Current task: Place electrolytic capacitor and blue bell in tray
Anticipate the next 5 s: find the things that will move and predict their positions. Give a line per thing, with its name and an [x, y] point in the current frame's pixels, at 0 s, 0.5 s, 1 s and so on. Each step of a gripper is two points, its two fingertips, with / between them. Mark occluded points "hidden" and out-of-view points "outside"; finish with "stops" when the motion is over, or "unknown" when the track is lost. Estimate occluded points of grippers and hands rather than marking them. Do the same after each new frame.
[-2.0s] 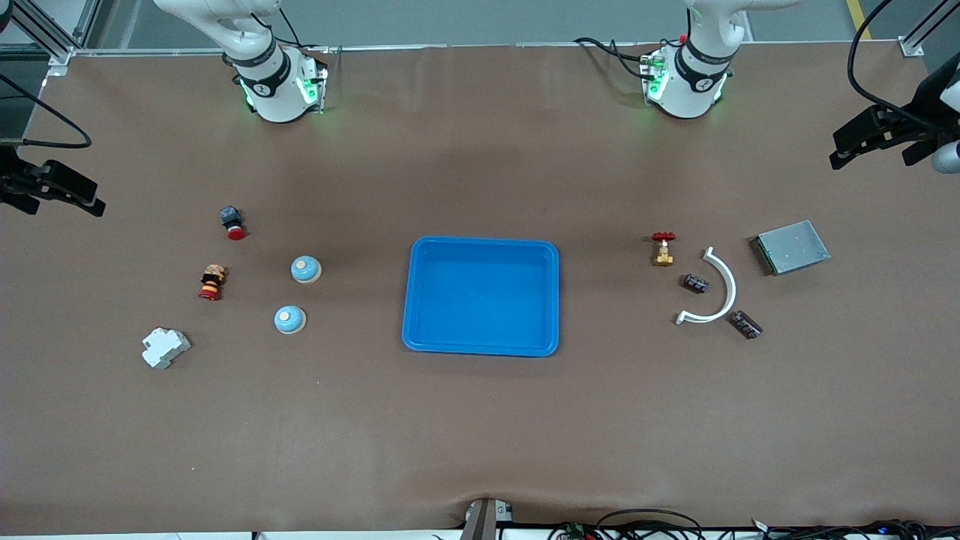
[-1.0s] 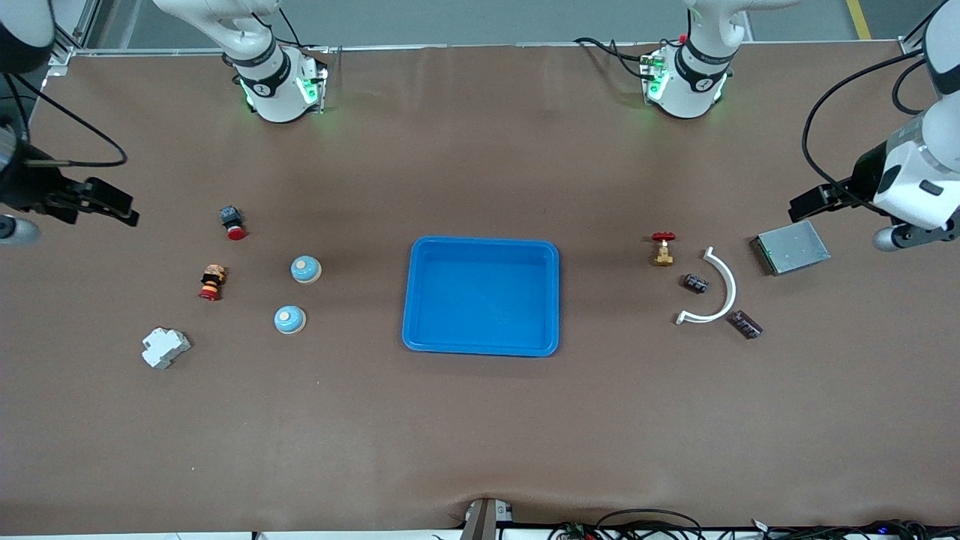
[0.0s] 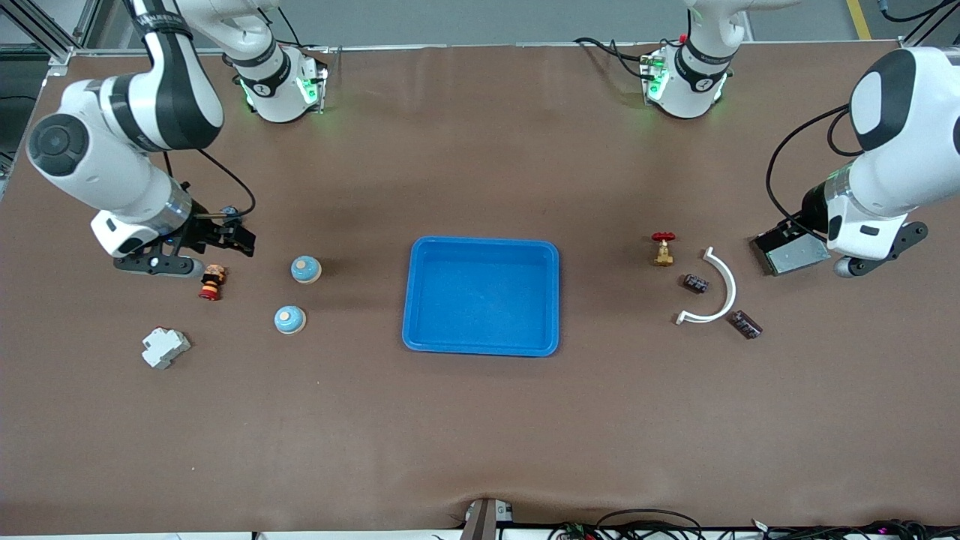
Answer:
blue bell: [306, 268] [306, 268] [306, 268] [306, 268] [306, 268] [306, 268] [309, 268] [319, 268] [329, 267] [356, 264] [404, 267]
black electrolytic capacitor: [694, 283] [694, 283] [694, 283] [694, 283] [694, 283] [694, 283] [694, 283] [694, 283] [693, 284] [675, 288] [607, 300]
robot's left gripper: [760, 243]/[799, 218] [746, 247]/[782, 221] [739, 251]/[771, 223] [730, 255]/[758, 229] [709, 264]/[731, 238] [702, 277]/[718, 253] [697, 285]/[710, 263] [689, 291]/[701, 270] [688, 286]/[694, 276] [674, 289]/[680, 277] [607, 302]/[612, 289]
robot's right gripper: [206, 249]/[251, 252] [247, 262]/[288, 266] [270, 269]/[308, 273] [280, 272]/[317, 275] [285, 272]/[321, 276] [285, 272]/[321, 275] [290, 271]/[323, 274] [300, 271]/[326, 274] [316, 267]/[343, 271] [346, 259]/[374, 267] [394, 257]/[420, 268]

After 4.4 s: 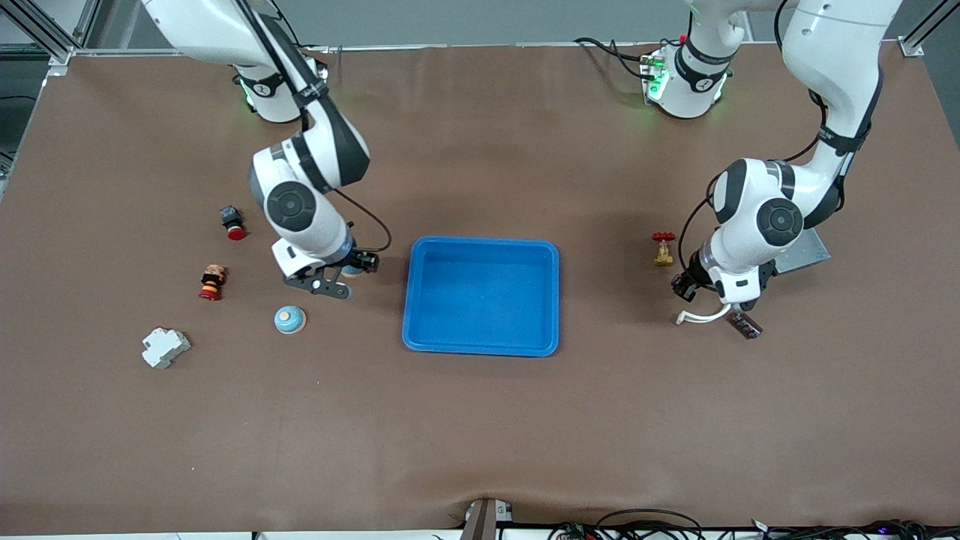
blue bell: [351, 264] [398, 267] [429, 270] [440, 274] [447, 276] stops
black electrolytic capacitor: [682, 287] [615, 299] [565, 303] [538, 295] [523, 291] stops
robot's left gripper: [676, 288]/[682, 277] [616, 300]/[621, 287] [549, 313]/[552, 299] [524, 296]/[527, 283] [522, 299]/[527, 274] [571, 313]/[579, 271] [688, 349]/[704, 308] [733, 345]/[755, 310] [732, 335]/[751, 307] [739, 326]/[750, 308] [739, 341]/[746, 328]
robot's right gripper: [340, 261]/[368, 268] [389, 256]/[416, 267] [424, 269]/[449, 281] [431, 273]/[455, 285] [439, 273]/[462, 285] [441, 272]/[464, 285] [439, 269]/[471, 286] [427, 269]/[463, 285] [379, 279]/[418, 296] [331, 290]/[373, 301] [290, 297]/[331, 301]

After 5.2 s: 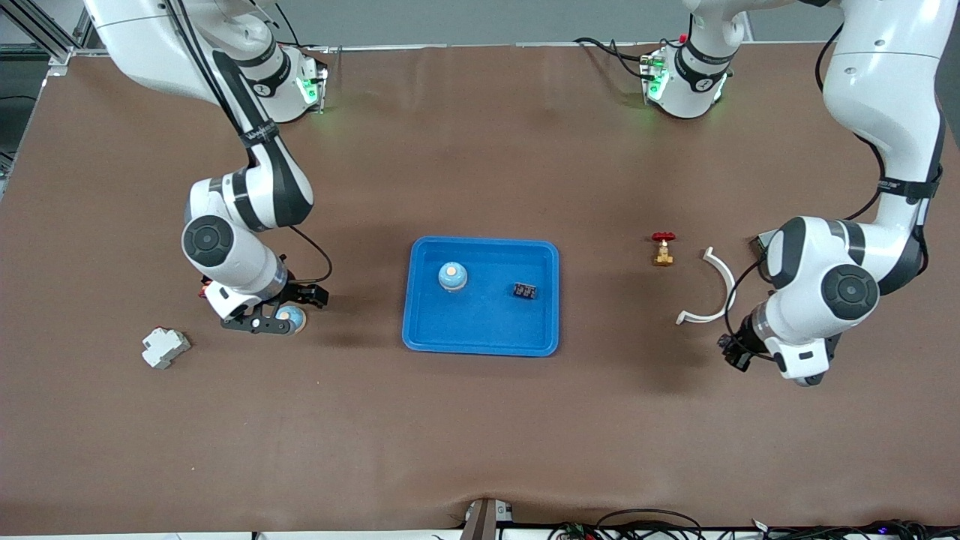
blue bell: [290, 320] [290, 320] [290, 320] [290, 320] [290, 319] [295, 318] [313, 315] [359, 312] [409, 312] [429, 315] [436, 314]
longer black electrolytic capacitor: [732, 348] [674, 359] [605, 360] [559, 356] [535, 330] [530, 324] stops
robot's left gripper: [729, 351]/[736, 338] [670, 364]/[675, 349] [604, 368]/[607, 352] [557, 364]/[558, 348] [531, 334]/[531, 320] [521, 325]/[522, 308] [543, 358]/[547, 317] [636, 376]/[655, 334] [743, 341]/[781, 306] [827, 289]/[878, 261] [837, 241]/[892, 223]
robot's right gripper: [279, 300]/[320, 304] [266, 312]/[306, 313] [265, 316]/[304, 317] [269, 321]/[307, 322] [271, 322]/[308, 322] [280, 323]/[306, 323] [292, 318]/[319, 319] [350, 306]/[377, 312] [401, 307]/[425, 317] [422, 309]/[445, 320] [435, 303]/[458, 316]

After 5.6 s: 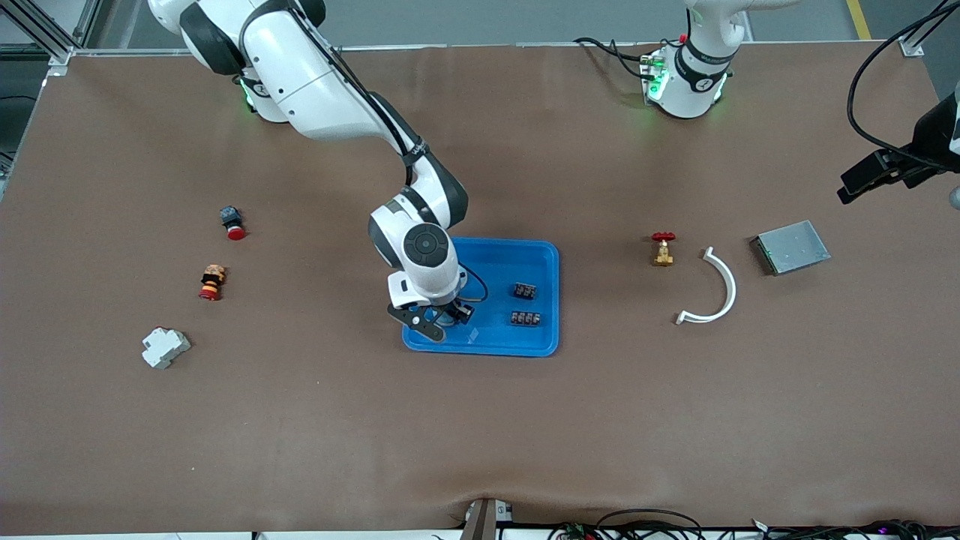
robot's left gripper: [843, 199]/[900, 184] [842, 201]/[900, 186] [842, 207]/[899, 193] [841, 207]/[899, 192] [845, 205]/[903, 190] [863, 193]/[922, 179] [861, 195]/[923, 183] [868, 194]/[930, 182] [866, 196]/[928, 185] [851, 192]/[913, 182] [826, 187]/[888, 180]
robot's right gripper: [435, 306]/[458, 319] [434, 308]/[457, 321] [424, 307]/[458, 325] [423, 306]/[458, 324] [389, 314]/[429, 329] [322, 318]/[367, 331] [266, 316]/[315, 324] [212, 306]/[264, 310] [145, 292]/[200, 292] [94, 255]/[153, 257] [69, 229]/[126, 231]

